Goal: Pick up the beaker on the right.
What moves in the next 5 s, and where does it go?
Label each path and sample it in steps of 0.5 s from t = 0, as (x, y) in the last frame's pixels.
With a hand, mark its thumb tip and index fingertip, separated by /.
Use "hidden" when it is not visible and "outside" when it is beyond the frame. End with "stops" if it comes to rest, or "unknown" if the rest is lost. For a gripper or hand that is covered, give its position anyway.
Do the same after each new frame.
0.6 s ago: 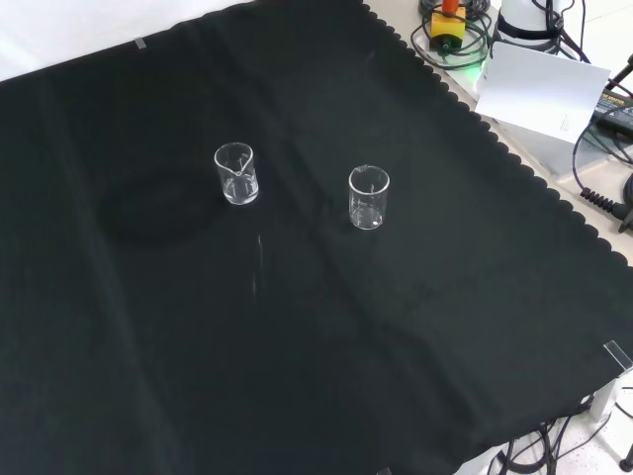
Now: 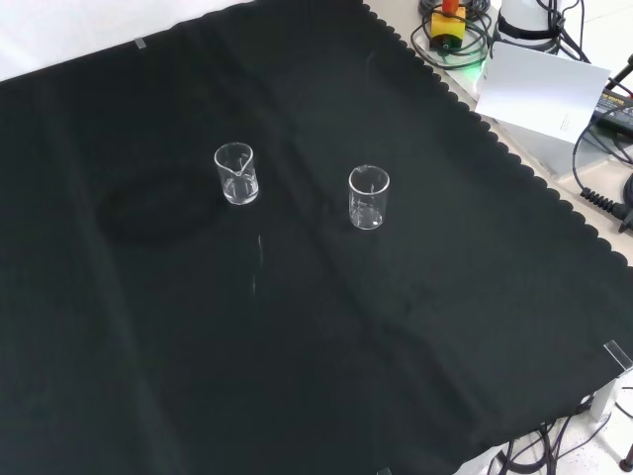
white five-fingered robot hand: outside outside outside outside (253, 51)/(191, 44) (251, 71)/(187, 64) (261, 104)/(191, 99) (268, 126)/(195, 126) (269, 141)/(195, 146) (269, 150)/(197, 158) (267, 155)/(200, 165)

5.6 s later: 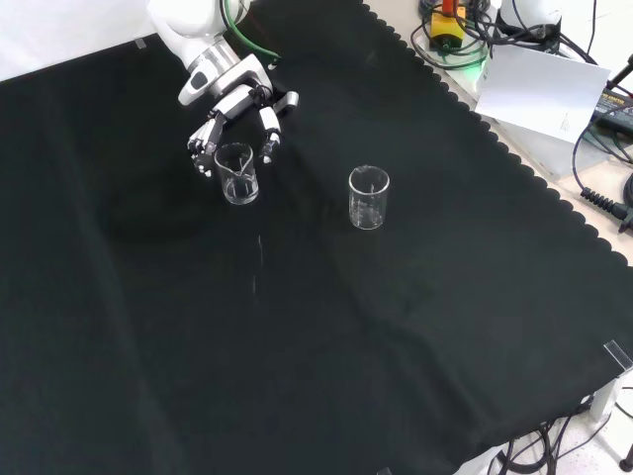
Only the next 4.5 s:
clear glass beaker with liquid: (236, 174) (236, 174) (236, 174) (236, 174) (236, 174) (237, 174) (241, 175) (244, 166) (244, 141) (258, 115)
white five-fingered robot hand: (264, 160)/(203, 171) (262, 163)/(205, 175) (261, 165)/(206, 178) (260, 167)/(207, 180) (260, 169)/(208, 183) (261, 171)/(209, 185) (266, 174)/(215, 187) (270, 169)/(219, 177) (273, 147)/(218, 151) (289, 121)/(232, 127)

